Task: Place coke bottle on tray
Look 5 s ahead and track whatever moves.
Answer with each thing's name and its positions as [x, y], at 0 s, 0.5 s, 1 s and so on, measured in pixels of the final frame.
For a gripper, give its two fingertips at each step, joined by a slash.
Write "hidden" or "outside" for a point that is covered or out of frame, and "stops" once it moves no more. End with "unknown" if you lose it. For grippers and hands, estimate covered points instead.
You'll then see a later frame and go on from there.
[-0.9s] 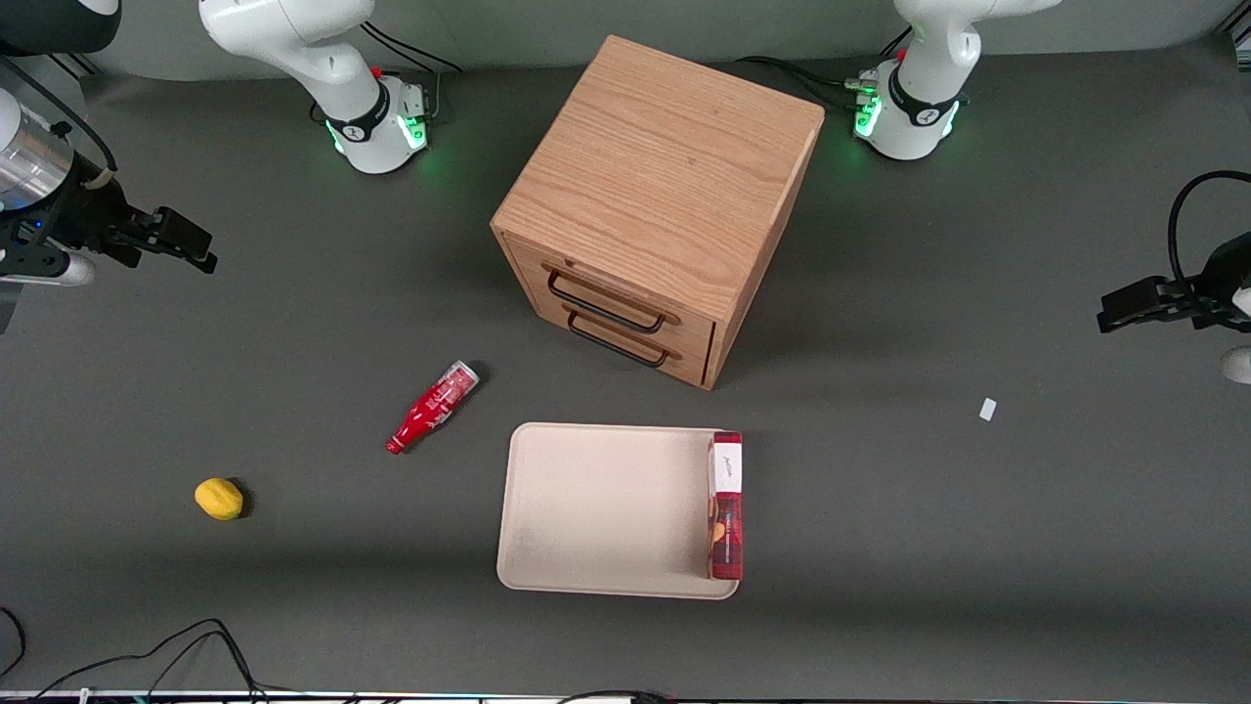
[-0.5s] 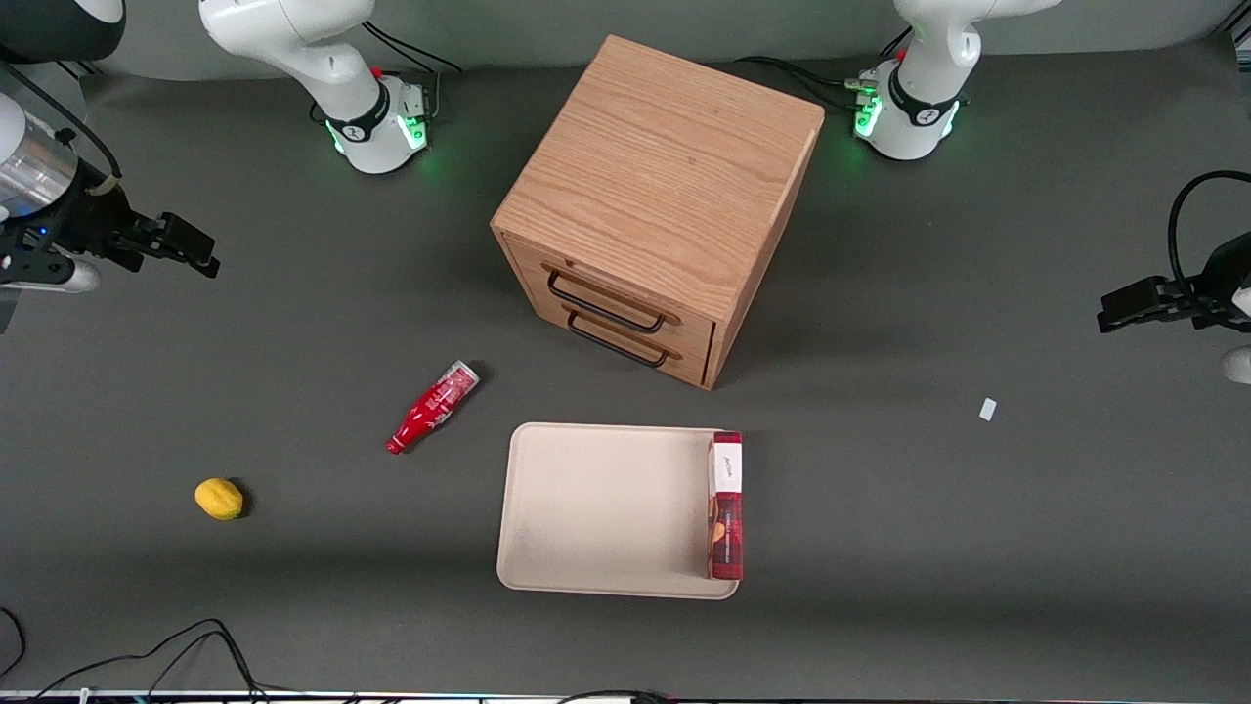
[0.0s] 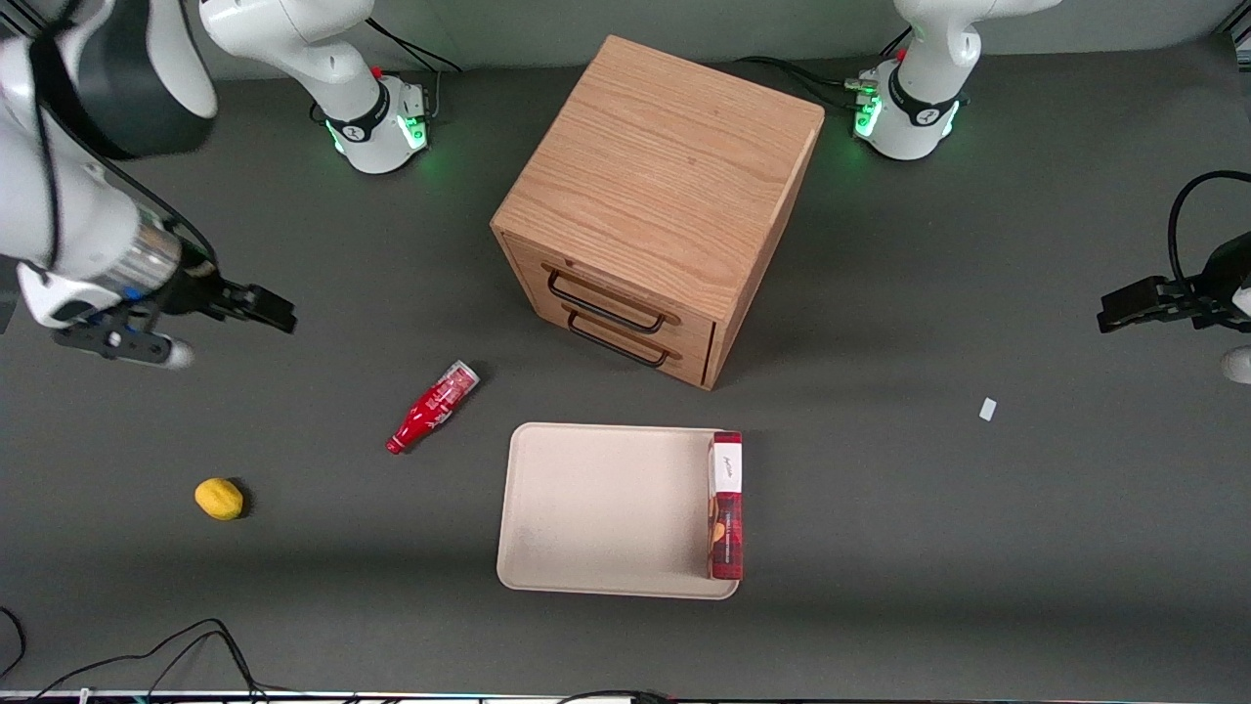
red coke bottle: [434, 407] [434, 407] [434, 407] [434, 407] [434, 407] [434, 407] [420, 405] [371, 410] [396, 441] [479, 489] [528, 514]
gripper: [229, 315]/[291, 326] [335, 372]/[384, 398] [377, 391]/[417, 419] [402, 397]/[439, 425] [415, 402]/[448, 427] [423, 408]/[445, 424] [406, 405]/[431, 420] [349, 413]/[384, 422] [375, 454]/[418, 452] [486, 518]/[524, 511] [514, 525]/[547, 520]

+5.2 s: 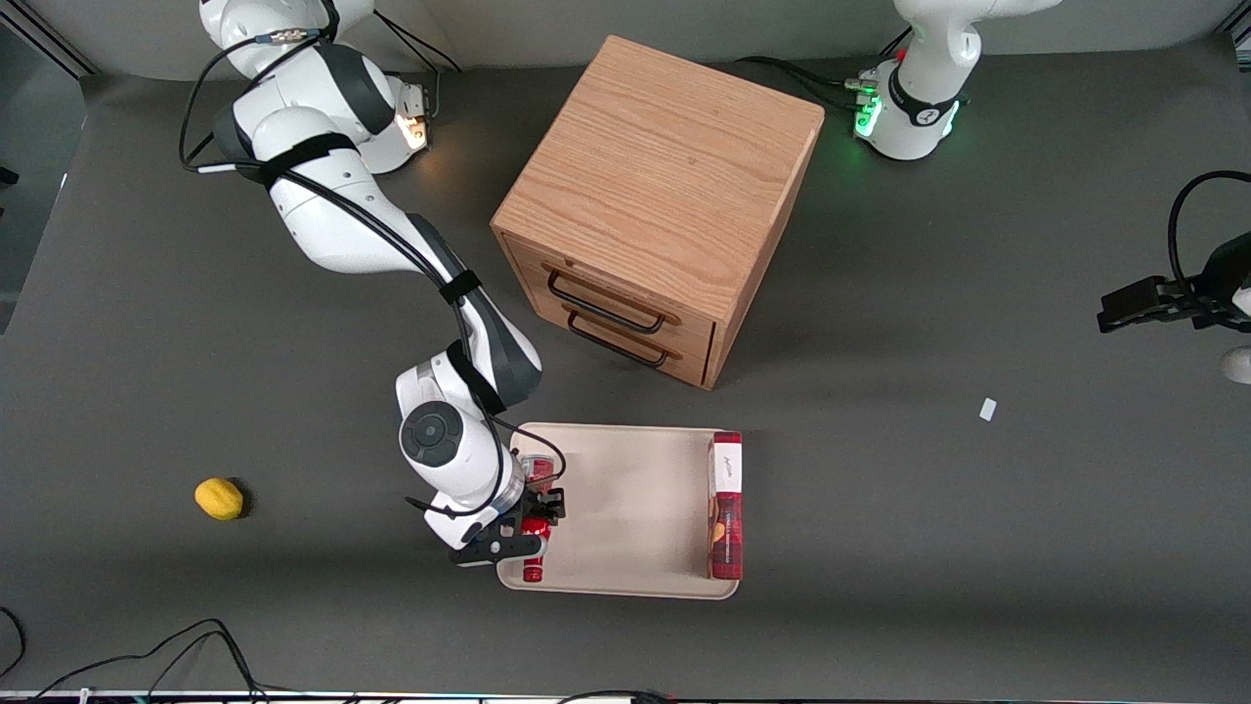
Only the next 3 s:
gripper: [521, 525]/[553, 521] [526, 528]/[558, 524] [518, 531]/[570, 524] [519, 533]/[570, 527] [480, 537]/[538, 531] [361, 493]/[424, 491] [279, 378]/[338, 380]

